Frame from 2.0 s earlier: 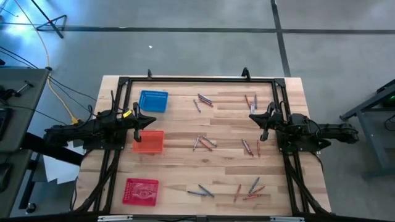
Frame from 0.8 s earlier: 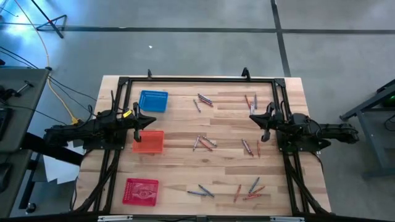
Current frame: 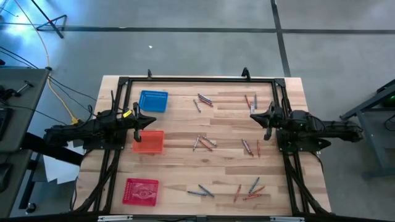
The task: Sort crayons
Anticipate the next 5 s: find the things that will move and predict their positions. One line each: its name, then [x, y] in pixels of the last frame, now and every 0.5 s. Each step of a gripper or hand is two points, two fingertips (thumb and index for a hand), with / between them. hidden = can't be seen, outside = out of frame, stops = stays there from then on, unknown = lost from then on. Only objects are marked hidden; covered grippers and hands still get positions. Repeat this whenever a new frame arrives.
robot's right gripper: [250, 116]/[250, 116] [252, 113]/[252, 113] [258, 104]/[258, 104] [259, 102]/[259, 102] [262, 103]/[262, 102] [258, 101]/[262, 100] [256, 102]/[260, 102] [253, 101]/[257, 101] [253, 100]/[257, 100] [255, 100]/[257, 100] [254, 103]/[256, 103]

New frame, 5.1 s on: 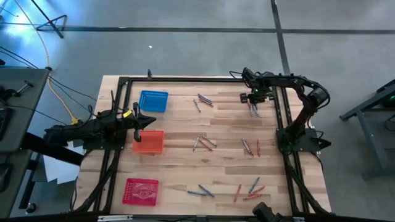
blue crayon: [255, 102] [252, 98] [236, 88] [193, 84] [169, 90] [159, 93] [157, 99] [156, 102] stops
robot's right gripper: [254, 103]/[256, 103] [255, 102]/[255, 102] [234, 86]/[234, 86] [193, 84]/[193, 84] [167, 91]/[168, 91] [158, 94]/[158, 94] [155, 93]/[156, 92] [163, 96]/[166, 93] [200, 94]/[203, 90] [223, 105]/[226, 101] [233, 100]/[236, 97]

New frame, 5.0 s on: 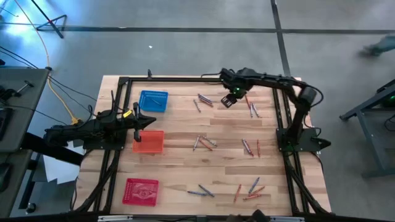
orange crayon: [248, 102] [248, 102] [248, 102] [248, 102] [248, 102] [248, 102] [247, 101] [224, 86] [185, 95] [172, 115] [163, 135]
blue crayon: [251, 110] [251, 110] [251, 110] [251, 110] [251, 110] [254, 109] [264, 110] [267, 110] [263, 110] stops
purple crayon: [256, 110] [256, 110] [256, 110] [256, 110] [256, 110] [257, 110] [268, 110] [275, 110] [275, 110] [275, 110] hidden
human hand: outside outside [375, 18]/[378, 20] [338, 56]/[341, 59] [341, 86]/[345, 90] [361, 109]/[365, 114] [382, 125]/[386, 128] [378, 123]/[383, 128] stops
robot's right gripper: [233, 100]/[236, 97] [243, 94]/[247, 93] [244, 94]/[249, 93] [246, 99]/[250, 97] [244, 100]/[248, 99] [245, 100]/[246, 100] [246, 98]/[246, 98] [221, 88]/[221, 88] [184, 92]/[184, 92] [170, 112]/[170, 112] [161, 132]/[161, 132]

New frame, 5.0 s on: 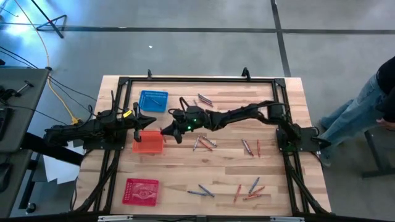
orange crayon: [163, 135] [154, 140] [150, 140] [147, 148] stops
robot's right gripper: [161, 132]/[161, 132] [152, 137]/[152, 137] [151, 136]/[151, 135] [154, 135]/[156, 131] [192, 129]/[193, 125] [232, 131]/[235, 129] [241, 141]/[243, 140] [242, 146]/[245, 144] [244, 147]/[247, 145] stops

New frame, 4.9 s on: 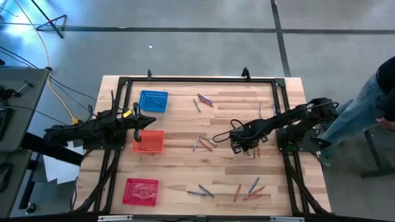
purple crayon: [246, 149] [243, 146] [221, 134] [202, 147] [174, 160] [154, 175] [149, 184] [148, 184] [147, 181] [144, 187] [144, 189]
robot's right gripper: [244, 148]/[246, 147] [244, 144]/[244, 144] [220, 136]/[220, 136] [201, 146]/[201, 146] [171, 160]/[171, 160] [152, 177]/[152, 177] [148, 183]/[148, 183] [148, 186]/[148, 186] [147, 180]/[147, 180] [147, 186]/[147, 181] [155, 176]/[155, 171]

